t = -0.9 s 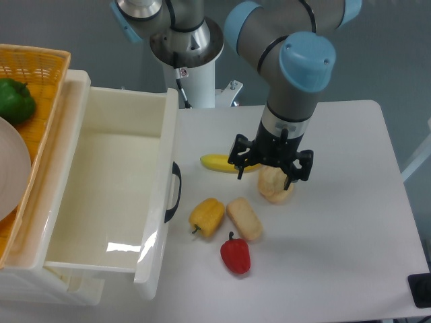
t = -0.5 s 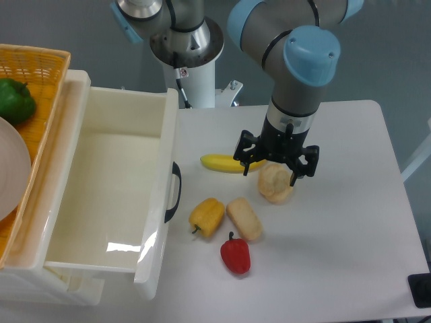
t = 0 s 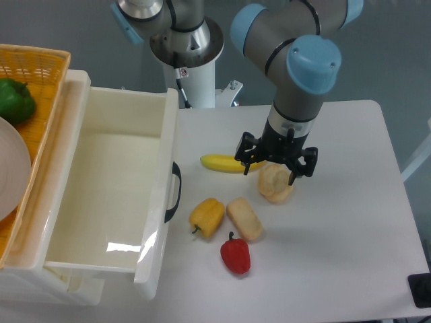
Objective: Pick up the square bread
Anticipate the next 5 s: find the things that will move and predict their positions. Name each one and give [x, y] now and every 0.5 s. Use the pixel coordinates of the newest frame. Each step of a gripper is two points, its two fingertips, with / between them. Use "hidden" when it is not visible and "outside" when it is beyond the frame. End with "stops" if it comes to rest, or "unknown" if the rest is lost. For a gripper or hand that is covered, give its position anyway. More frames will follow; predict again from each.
square bread slice: [244, 219] [244, 219] [244, 219] [244, 219] [244, 219] [244, 219] [244, 219] [244, 219] [247, 222] [255, 223] [254, 217]
gripper: [288, 182]/[247, 172] [277, 184]/[239, 176] [268, 202]/[231, 198] [268, 207]/[233, 210] [268, 215]/[234, 219] [267, 217]/[233, 221] [263, 219]/[229, 223] [259, 222]/[231, 225] [249, 226]/[245, 226] [259, 224]/[254, 224] [257, 217]/[251, 215]

